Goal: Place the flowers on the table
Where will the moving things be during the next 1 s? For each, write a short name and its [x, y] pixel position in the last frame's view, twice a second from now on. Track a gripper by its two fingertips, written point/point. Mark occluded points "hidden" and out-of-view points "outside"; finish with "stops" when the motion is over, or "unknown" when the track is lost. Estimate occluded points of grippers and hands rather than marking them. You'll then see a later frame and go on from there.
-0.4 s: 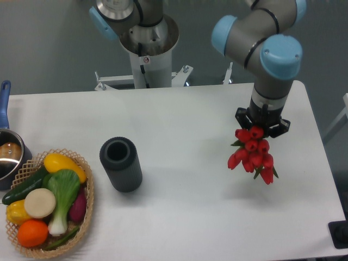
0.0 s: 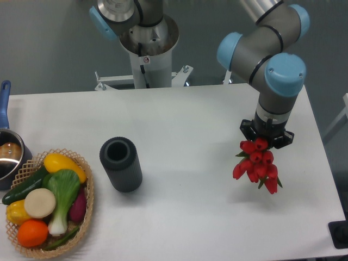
red tulip bouquet: [258, 164] [262, 167] [260, 184]
black robot gripper: [258, 145]/[266, 147] [262, 150]/[270, 152] [250, 148]/[283, 158]

